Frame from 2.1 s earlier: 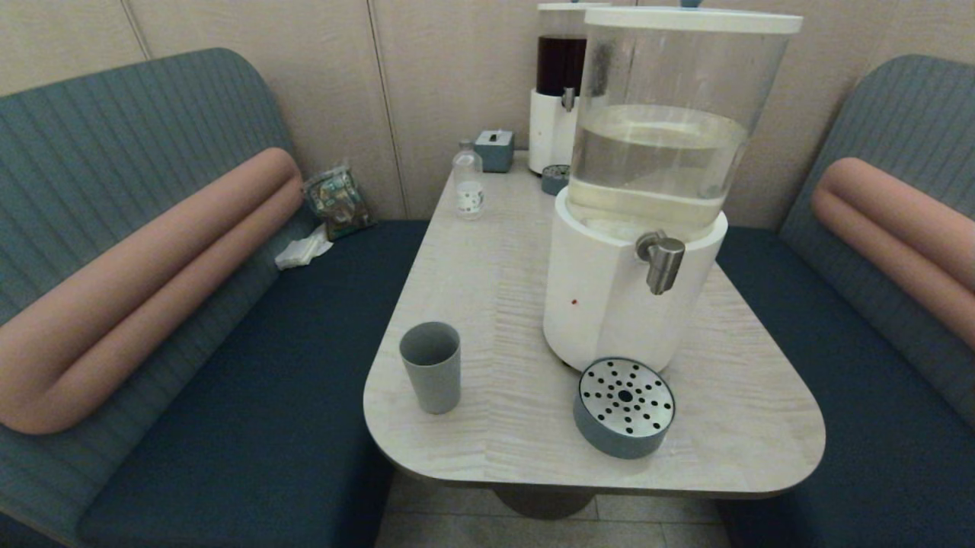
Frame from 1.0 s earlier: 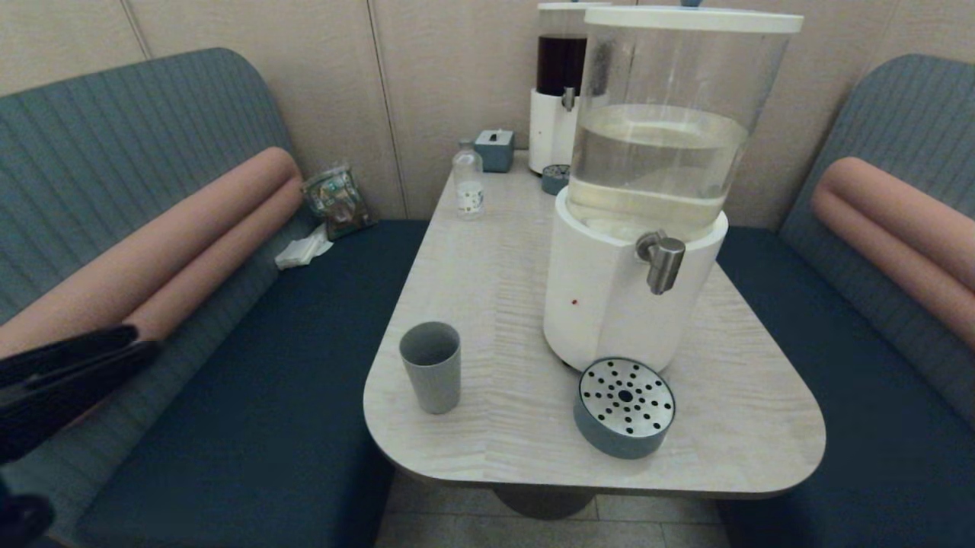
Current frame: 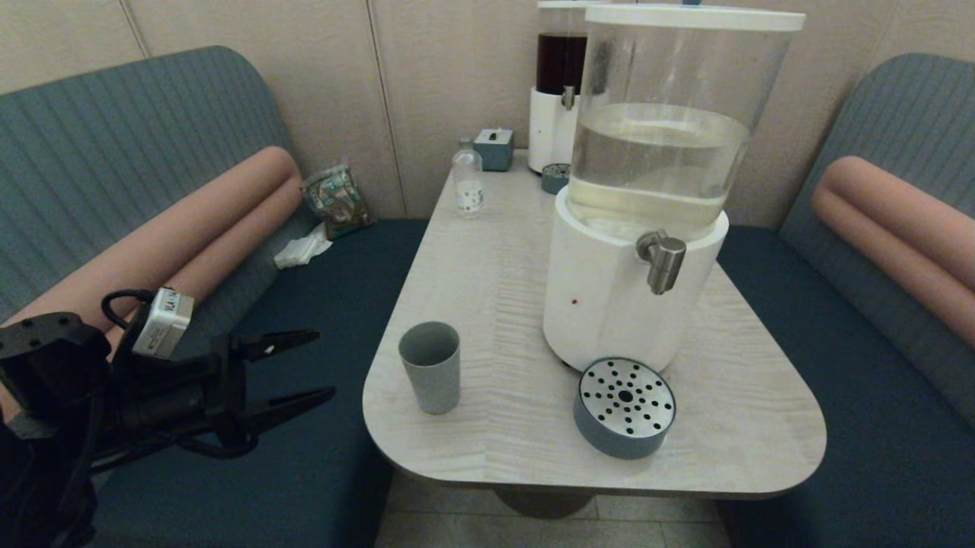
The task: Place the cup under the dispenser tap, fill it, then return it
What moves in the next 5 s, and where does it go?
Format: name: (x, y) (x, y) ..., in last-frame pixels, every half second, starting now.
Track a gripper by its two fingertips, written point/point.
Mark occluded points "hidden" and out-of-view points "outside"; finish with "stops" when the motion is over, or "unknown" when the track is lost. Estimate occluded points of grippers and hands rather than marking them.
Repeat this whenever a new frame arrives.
grey cup: (433, 367) (433, 367) (433, 367) (433, 367) (436, 368) (441, 363) (473, 347) (528, 340) (564, 348) (599, 356) (615, 358)
robot's left gripper: (315, 332)/(328, 385) (355, 356)/(358, 412) (401, 354)/(405, 410) (432, 345)/(441, 398) (446, 337)/(461, 385) (457, 343)/(467, 375) (490, 319)/(505, 355) (565, 316)/(586, 356) (624, 329)/(648, 370) stops

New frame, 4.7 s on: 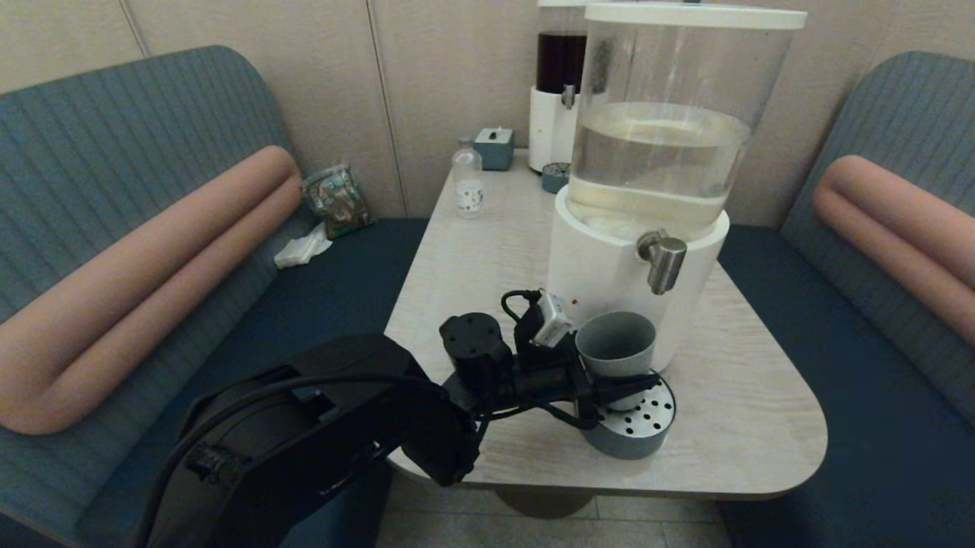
grey cup: (615, 359) (616, 358) (617, 356) (626, 361) (635, 366) stops
robot's left gripper: (632, 334)/(654, 373) (629, 334)/(652, 372) (627, 333)/(652, 373) (624, 326)/(658, 378) (610, 345)/(648, 405) (585, 361)/(626, 430) (394, 245)/(417, 266) outside outside outside outside

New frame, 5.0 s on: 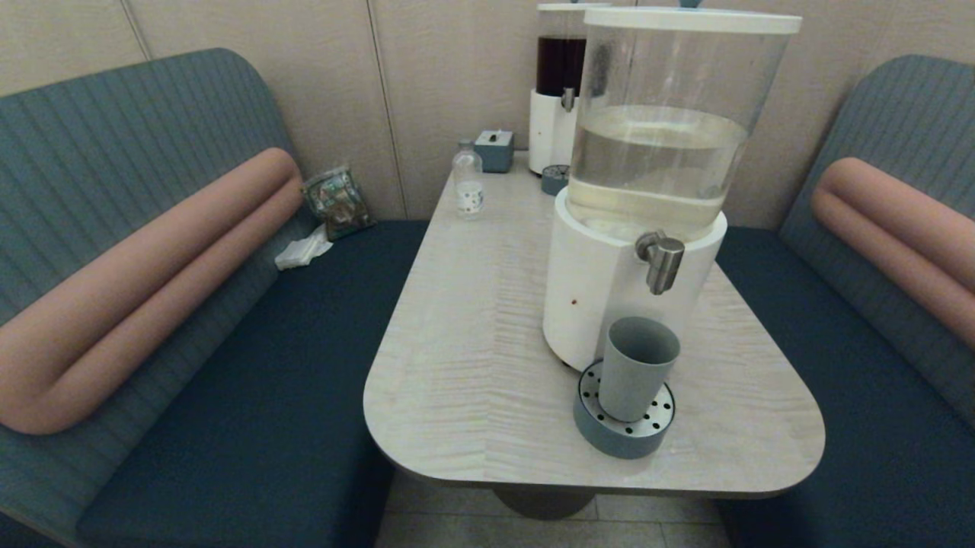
robot's right gripper: outside outside (843, 218)/(844, 217) (756, 209)/(757, 208) (700, 215)/(701, 215) (679, 227)/(680, 226) (661, 232)/(662, 231) (647, 223)/(648, 223) (634, 222)/(635, 222) (702, 152)/(703, 152) outside

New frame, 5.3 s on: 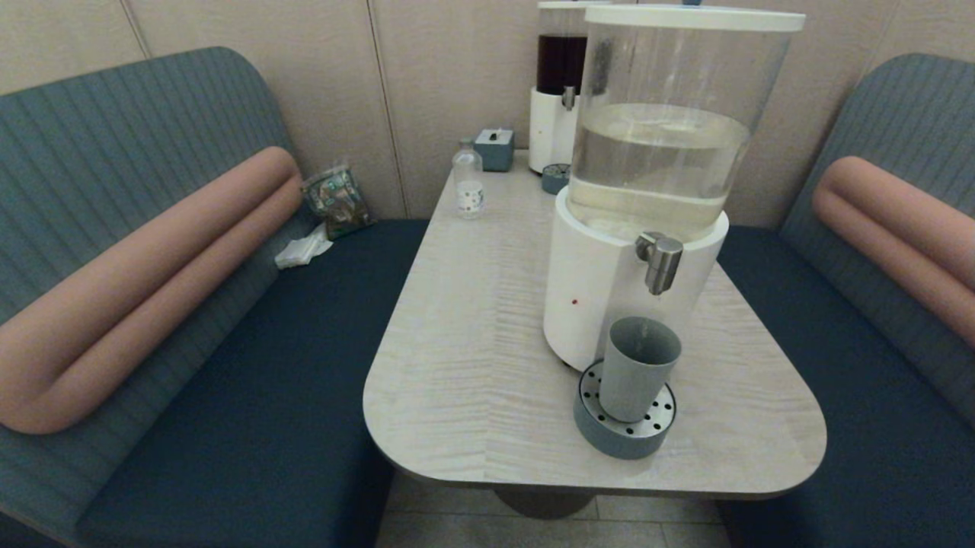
robot's right gripper: outside outside outside (823, 146)/(824, 146) (703, 203)/(705, 202) (656, 216)/(658, 215) (623, 229)/(625, 228) (626, 225)/(628, 224) (638, 223)/(639, 222) (632, 224)/(634, 223) (629, 223)/(631, 222)

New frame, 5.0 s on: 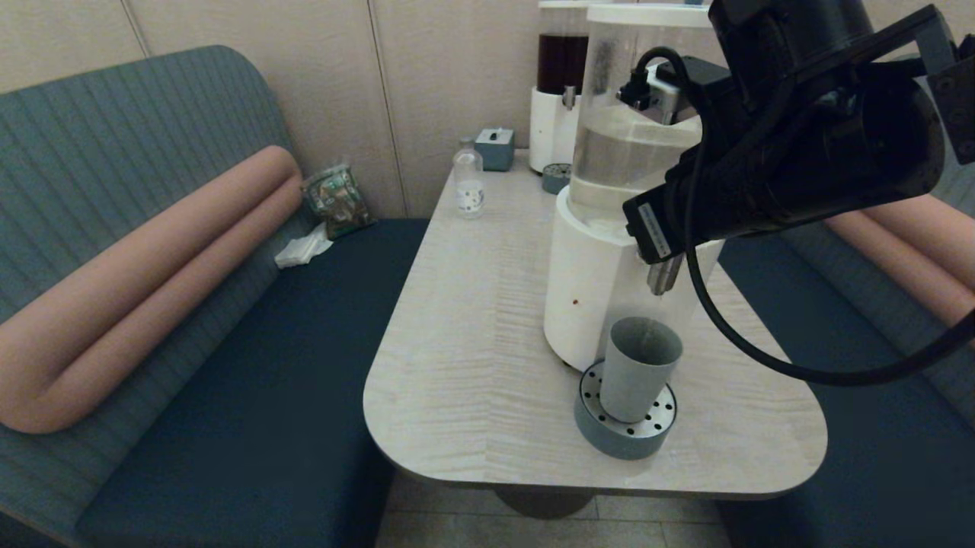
robot's right gripper: (629, 223)/(631, 222) (629, 233)/(631, 232) (636, 231)/(637, 230) (643, 229)/(645, 228) (652, 226)/(653, 225) (647, 214)/(649, 213) (821, 126)/(823, 125) outside outside outside outside

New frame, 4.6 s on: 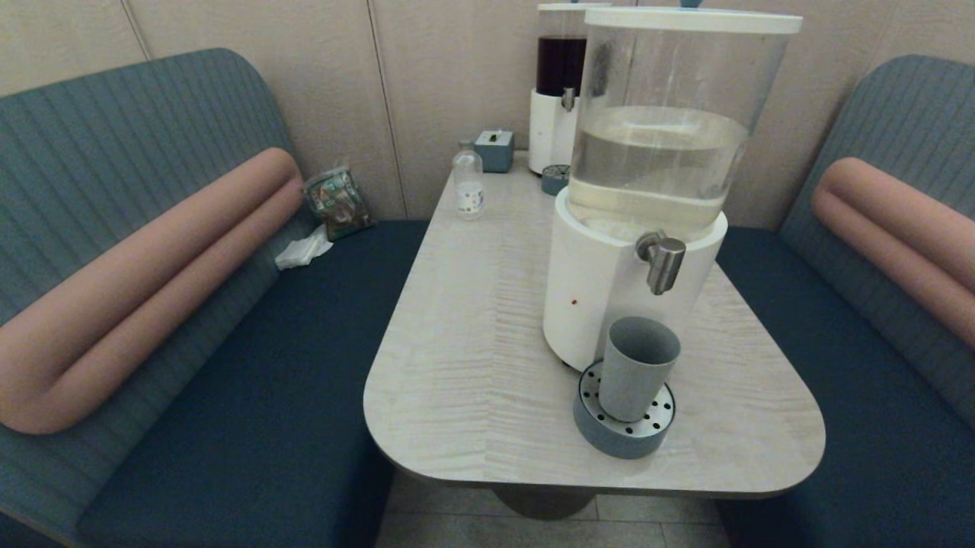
grey cup: (638, 368) (638, 368) (638, 368) (638, 368) (638, 368) (638, 368) (638, 368) (638, 368) (611, 354) (542, 317) (474, 281)
robot's left gripper: outside outside (74, 240)/(96, 238) (364, 320)/(393, 372) (467, 319)/(500, 401) (561, 335)/(601, 418) (598, 343)/(642, 423) (613, 327)/(661, 397) (621, 315)/(658, 358) (607, 329)/(641, 366) (490, 258)/(525, 284)

